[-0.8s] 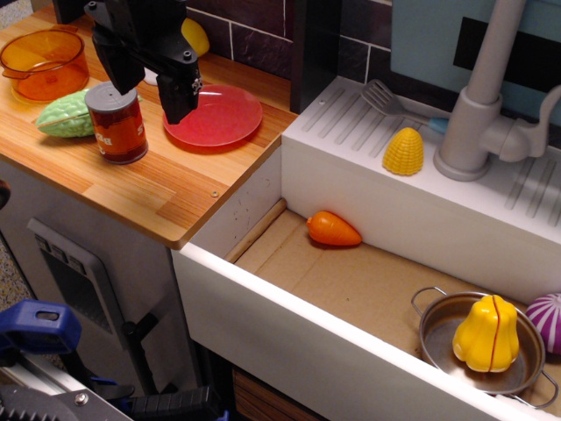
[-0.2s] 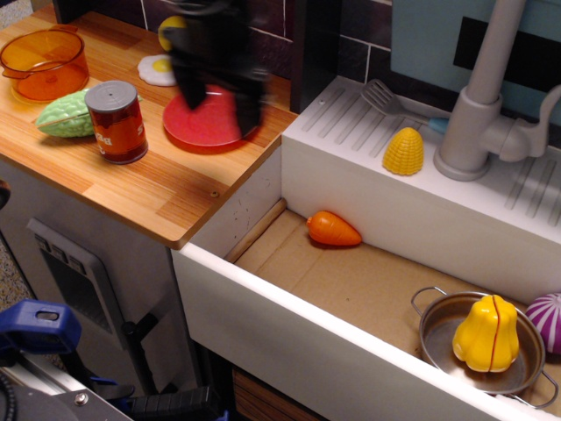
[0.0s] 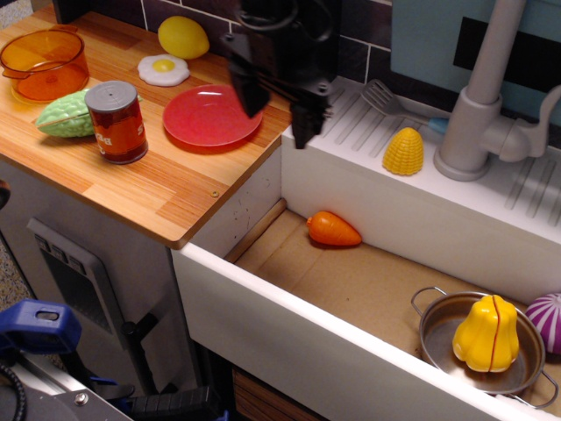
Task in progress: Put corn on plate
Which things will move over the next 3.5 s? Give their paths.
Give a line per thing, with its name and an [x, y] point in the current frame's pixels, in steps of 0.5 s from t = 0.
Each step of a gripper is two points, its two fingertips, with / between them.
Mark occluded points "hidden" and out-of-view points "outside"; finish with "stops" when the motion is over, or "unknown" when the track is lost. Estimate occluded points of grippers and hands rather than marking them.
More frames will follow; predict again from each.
yellow toy corn: [403, 153] [403, 153] [404, 153] [404, 153] [403, 156] [336, 124] [260, 89] [229, 85]
black robot gripper: [251, 117]/[300, 147] [309, 123]/[358, 155] [352, 132]/[399, 164] [371, 146]/[414, 176] [381, 156]/[418, 182] [314, 122]/[346, 147] [241, 90]/[271, 113] [210, 86]/[239, 109]

